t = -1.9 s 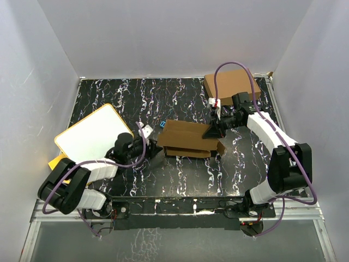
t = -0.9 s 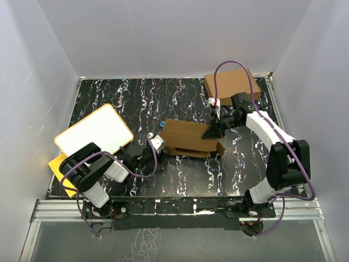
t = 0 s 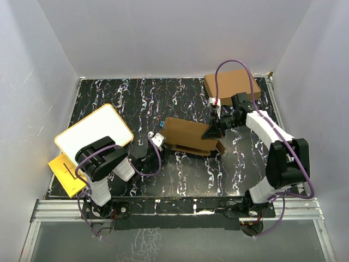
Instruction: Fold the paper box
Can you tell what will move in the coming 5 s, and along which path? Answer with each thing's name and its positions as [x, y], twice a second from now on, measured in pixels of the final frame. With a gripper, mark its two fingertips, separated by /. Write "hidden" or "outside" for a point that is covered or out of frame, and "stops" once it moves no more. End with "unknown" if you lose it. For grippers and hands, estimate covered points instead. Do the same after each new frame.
brown cardboard box with flaps: [190, 136] [190, 134] [191, 135] [191, 137] [192, 140] [190, 146] [190, 149] stops
robot's left gripper: [168, 142]/[172, 146] [168, 141]/[172, 144] [169, 141]/[172, 143] [168, 142]/[170, 143] [165, 153]/[166, 153] [162, 155]/[165, 156] [162, 154]/[165, 155] [161, 158]/[162, 159] [158, 156]/[163, 158] [160, 152]/[166, 155] [161, 155]/[162, 156]
robot's right gripper: [201, 137]/[201, 136] [200, 133]/[200, 132] [199, 125]/[199, 125] [198, 119]/[199, 118] [198, 128]/[199, 127] [198, 134]/[198, 133] stops

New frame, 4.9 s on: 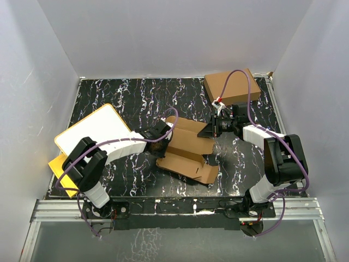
brown cardboard box with flaps: [188, 150] [189, 150] [187, 149] [187, 148] [185, 147] [183, 145] [183, 143] [183, 135] [181, 136] [181, 139] [177, 143]
robot's left gripper: [161, 156]/[162, 156] [157, 148]/[167, 152] [156, 164]/[157, 164] [160, 175]/[161, 175] [158, 167]/[159, 167] [156, 160]/[156, 160] [150, 155]/[160, 157] [145, 130]/[160, 130] [155, 119]/[164, 123] [164, 124]/[165, 125] [159, 134]/[160, 134]
robot's right gripper: [198, 134]/[198, 134] [198, 135]/[198, 135] [198, 135]/[198, 135] [197, 136]/[198, 135] [197, 137]/[198, 137] [197, 138]/[198, 138] [197, 134]/[197, 134] [196, 124]/[196, 123] [192, 125]/[192, 124] [190, 127]/[190, 126] [192, 127]/[193, 122]

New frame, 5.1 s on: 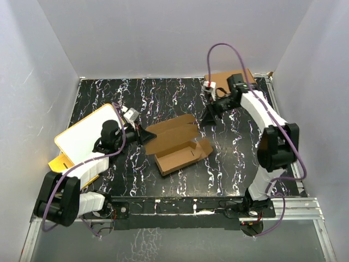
brown cardboard box with flaps: [176, 144] [174, 138] [174, 135] [174, 130] [173, 130] [173, 134] [172, 135] stops
robot's right gripper: [199, 125]/[201, 118] [202, 137]/[210, 131] [202, 131]/[206, 129] [201, 123]/[201, 122] [199, 127]/[200, 127] [201, 129]/[202, 128] [199, 131]/[199, 131] [196, 132]/[197, 132] [194, 135]/[195, 133] [194, 136]/[197, 133] [200, 130]/[203, 130]

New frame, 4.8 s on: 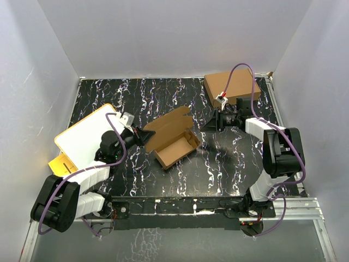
brown cardboard box with flaps: [171, 137] [171, 138] [171, 138] [171, 137] [172, 136] [173, 136] [175, 136] [175, 135] [175, 134] [175, 133] [181, 132]
robot's left gripper: [155, 131]/[156, 132] [156, 132]/[156, 132] [156, 132]/[157, 132] [157, 131]/[158, 132] [158, 131]/[158, 131] [159, 132]/[159, 132] [161, 132]/[161, 132] [160, 131]/[161, 132] [160, 131]/[161, 132] [159, 129]/[160, 130] [165, 128]/[166, 129]
robot's right gripper: [200, 129]/[202, 129] [195, 137]/[199, 136] [191, 140]/[195, 139] [189, 138]/[193, 135] [187, 140]/[191, 137] [190, 137]/[191, 137] [192, 137]/[192, 136] [191, 138]/[195, 134] [192, 133]/[198, 127] [196, 136]/[200, 130] [209, 130]/[213, 123]

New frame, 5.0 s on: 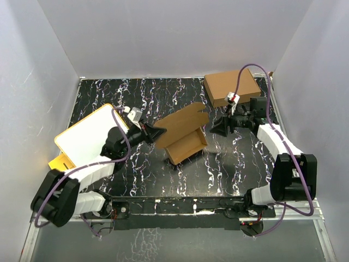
brown cardboard box with flaps: [182, 133] [196, 131] [202, 129] [200, 127] stops
robot's left gripper: [166, 128]/[167, 129] [185, 118]/[185, 118] [184, 114]/[188, 114] [159, 105]/[169, 105] [160, 118]/[167, 113] [160, 125]/[166, 119] [159, 128]/[166, 123] [161, 128]/[165, 125] [156, 129]/[161, 126] [162, 124]/[166, 122] [166, 121]/[170, 119]
robot's right gripper: [210, 130]/[214, 123] [227, 122]/[233, 116] [227, 121]/[233, 115] [226, 121]/[231, 115] [223, 122]/[228, 116] [223, 122]/[228, 116] [223, 122]/[228, 116] [223, 122]/[228, 116] [214, 124]/[216, 122] [207, 119]/[207, 119] [205, 125]/[206, 125]

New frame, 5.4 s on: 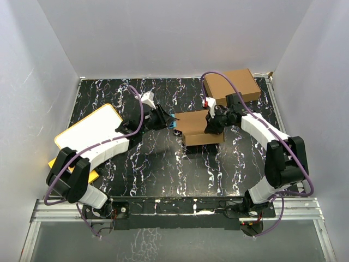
brown cardboard box with flaps: [200, 128] [201, 131] [201, 132] [201, 133] [201, 134] [201, 134] [201, 134] [201, 134] [201, 134] [197, 135] [191, 136]
small blue block: [173, 121] [187, 129] [195, 137] [200, 145] [200, 149] [200, 149] [200, 149] [200, 149] [200, 149] [194, 151] [187, 153]
robot's left gripper: [170, 120]/[174, 119] [186, 128]/[189, 128] [197, 138]/[201, 137] [199, 145]/[203, 145] [197, 142]/[204, 143] [185, 129]/[195, 133] [161, 121]/[176, 123] [170, 121]/[177, 119] [176, 126]/[180, 125] [178, 126]/[179, 126] [168, 128]/[169, 128]
robot's right gripper: [204, 132]/[205, 131] [205, 145]/[205, 144] [206, 148]/[206, 147] [206, 148]/[206, 148] [206, 149]/[206, 148] [206, 150]/[206, 149] [204, 149]/[204, 146] [203, 147]/[204, 144] [203, 147]/[204, 143] [205, 146]/[205, 142] [209, 132]/[212, 128]

